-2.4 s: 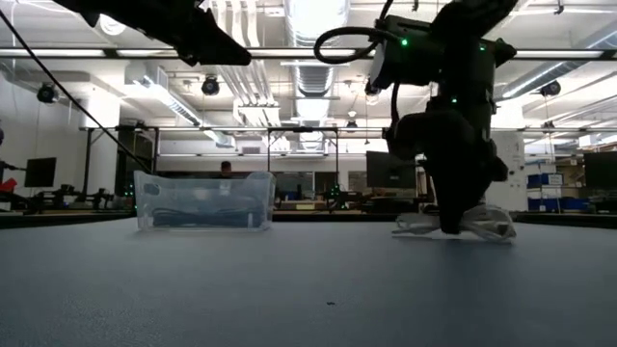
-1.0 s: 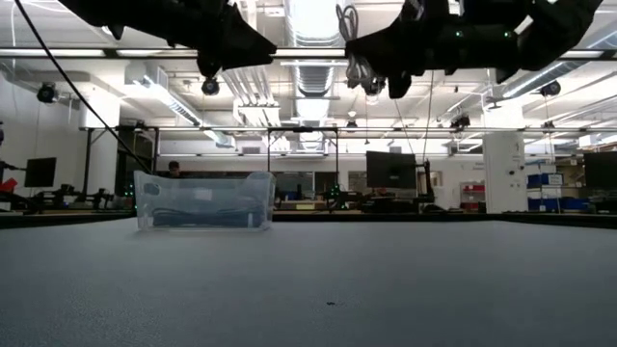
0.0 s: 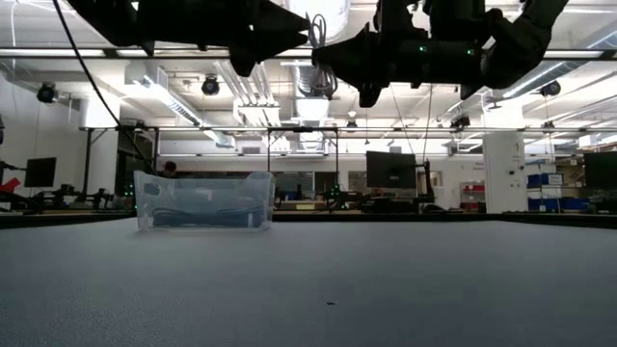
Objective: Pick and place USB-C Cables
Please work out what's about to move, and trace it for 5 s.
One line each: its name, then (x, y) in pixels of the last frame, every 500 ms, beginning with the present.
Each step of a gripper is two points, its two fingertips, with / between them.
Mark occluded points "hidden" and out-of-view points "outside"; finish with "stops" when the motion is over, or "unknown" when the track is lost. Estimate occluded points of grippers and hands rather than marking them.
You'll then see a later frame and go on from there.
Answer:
white coiled USB-C cable: (321, 56) (321, 55) (321, 55) (319, 54) (311, 57) (291, 66) (264, 82) (234, 104) (221, 121) (207, 138) (199, 148)
robot's left gripper: (304, 37)/(306, 27) (313, 40)/(317, 26) (321, 45)/(323, 38) (321, 42)/(322, 42) (315, 40)/(316, 39) (296, 53)/(296, 53) (276, 67)/(276, 66) (240, 101)/(240, 101) (197, 133)/(197, 133) (210, 149)/(210, 149) (214, 152)/(214, 152)
robot's right gripper: (315, 55)/(316, 57) (315, 54)/(315, 56) (315, 54)/(315, 56) (315, 54)/(316, 60) (325, 37)/(327, 52) (348, 25)/(348, 39) (379, 17)/(375, 32) (389, 14)/(385, 29) (389, 14)/(385, 29) (385, 25)/(381, 39) (394, 30)/(389, 41)

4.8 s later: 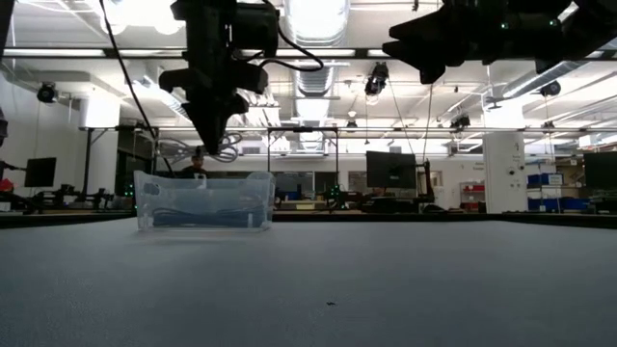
white coiled USB-C cable: (199, 148) (199, 148) (200, 148) (209, 169) (221, 196) (222, 200) (219, 192) (224, 202) stops
robot's left gripper: (214, 152)/(213, 152) (215, 152)/(214, 152) (215, 152)/(214, 152) (216, 169)/(216, 169) (228, 193)/(228, 194) (231, 197)/(228, 198) (230, 182)/(227, 183) (234, 169)/(226, 172) (254, 105)/(249, 105) (218, 72)/(214, 69) (184, 56)/(184, 55)
robot's right gripper: (386, 28)/(382, 41) (416, 25)/(409, 39) (447, 16)/(438, 31) (448, 13)/(439, 28) (448, 14)/(439, 29) (448, 14)/(439, 29) (448, 14)/(439, 29) (448, 14)/(439, 29) (448, 17)/(439, 30) (448, 19)/(439, 31) (446, 24)/(438, 34)

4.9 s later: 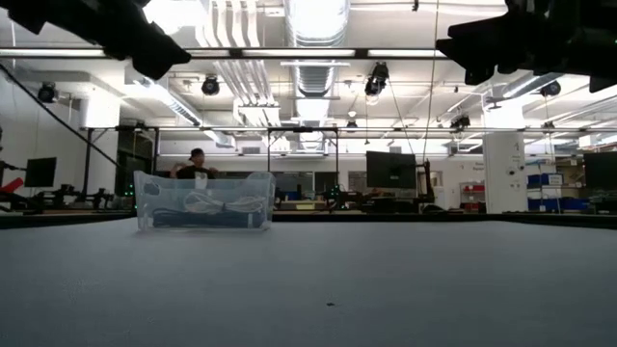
robot's left gripper: (189, 56)/(189, 56) (166, 58)/(165, 58) (146, 62)/(146, 62) (136, 64)/(135, 64) (142, 73)/(142, 73) (146, 73)/(145, 73) (148, 79)/(148, 79) stops
robot's right gripper: (446, 23)/(438, 34) (444, 33)/(438, 40) (442, 43)/(439, 46) (453, 67)/(451, 69) (462, 65)/(460, 67) (462, 66)/(460, 68) (469, 52)/(467, 54) (499, 17)/(494, 20) (501, 18)/(496, 22) stops

